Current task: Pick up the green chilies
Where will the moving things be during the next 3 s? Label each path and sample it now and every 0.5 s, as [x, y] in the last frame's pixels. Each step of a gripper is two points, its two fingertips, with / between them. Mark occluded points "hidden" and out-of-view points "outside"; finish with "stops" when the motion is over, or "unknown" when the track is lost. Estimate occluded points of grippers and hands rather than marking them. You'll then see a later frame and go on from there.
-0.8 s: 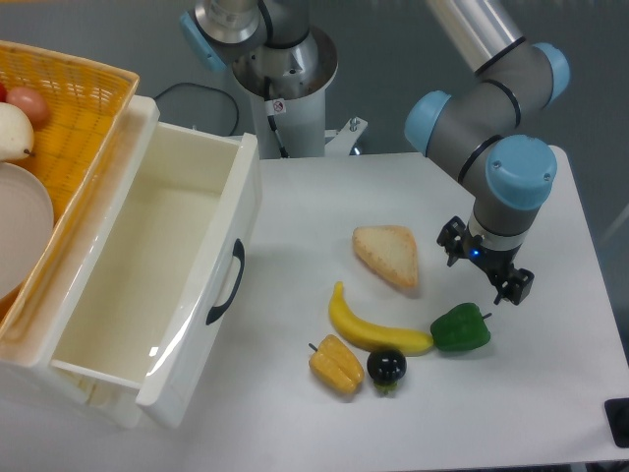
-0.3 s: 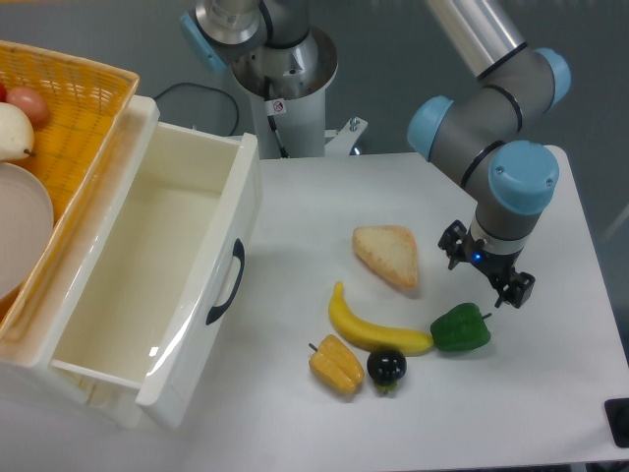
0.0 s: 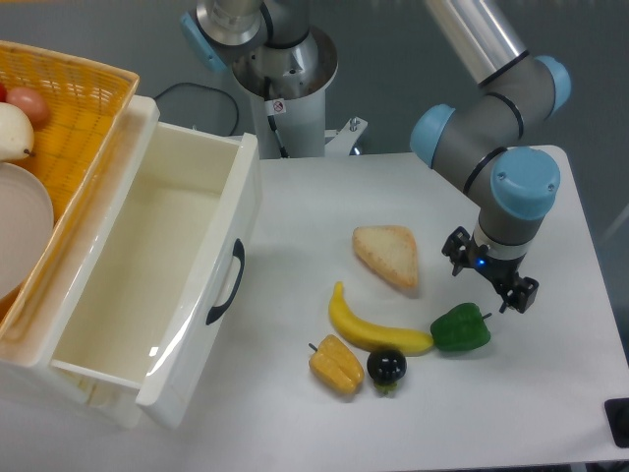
gripper: [502, 306]/[458, 273] [518, 308]/[474, 273] [518, 316]/[479, 277] [495, 325]/[463, 283] [498, 333]/[465, 290] [486, 344]/[455, 301] [480, 330]/[465, 310]

